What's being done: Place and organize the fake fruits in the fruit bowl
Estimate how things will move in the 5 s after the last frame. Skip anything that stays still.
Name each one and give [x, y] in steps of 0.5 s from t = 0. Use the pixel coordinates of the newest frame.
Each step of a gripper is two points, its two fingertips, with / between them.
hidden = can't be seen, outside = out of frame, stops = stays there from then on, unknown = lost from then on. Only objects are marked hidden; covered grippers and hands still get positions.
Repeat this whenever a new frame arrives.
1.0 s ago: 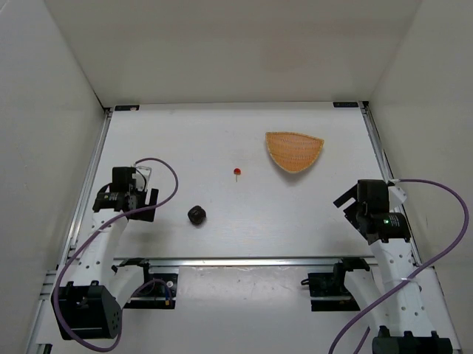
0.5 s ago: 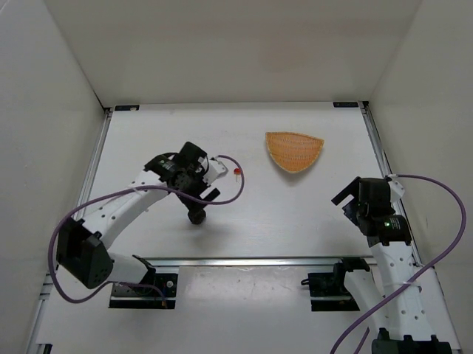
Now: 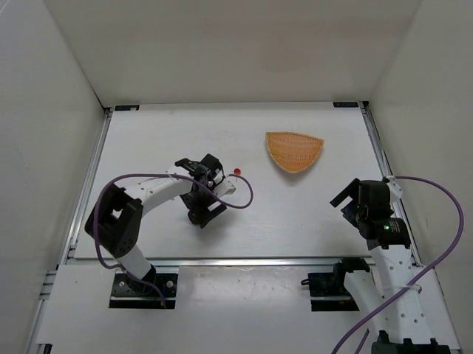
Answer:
dark round fake fruit: [197, 215] [197, 215] hidden hidden [293, 141] hidden [292, 148] stops
small red cherry with stem: [237, 173] [237, 173] [237, 173] [237, 173] [237, 173] [237, 173] [237, 172] [238, 171] [250, 166] [308, 146] [307, 147]
robot's left gripper: [190, 209]/[203, 226] [196, 205]/[204, 215] [268, 130]/[276, 140] [285, 143]/[295, 160] [262, 107]/[280, 122] [133, 131]/[158, 133] [122, 157]/[147, 155] [123, 152]/[147, 151] [124, 151]/[148, 150] [127, 149]/[151, 149] [129, 148]/[154, 148]
robot's right gripper: [336, 200]/[357, 219] [336, 200]/[357, 219] [332, 195]/[353, 213] [332, 193]/[353, 210] [300, 186]/[323, 190] [229, 155]/[246, 154] [231, 167]/[246, 167] [234, 170]/[241, 170] [242, 163]/[248, 164] [307, 145]/[313, 147] [304, 141]/[321, 147]

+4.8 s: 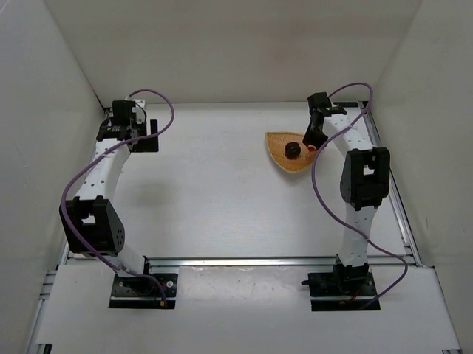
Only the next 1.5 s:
small red cherry with stem: [311, 148] [299, 145] stops
robot's left gripper: [129, 148]/[153, 148] [129, 147]/[154, 148] [113, 154]/[139, 152] [102, 165]/[129, 161]
robot's right gripper: [309, 146]/[316, 149] [308, 137]/[330, 145] [347, 167]/[370, 183] [355, 180]/[376, 198]

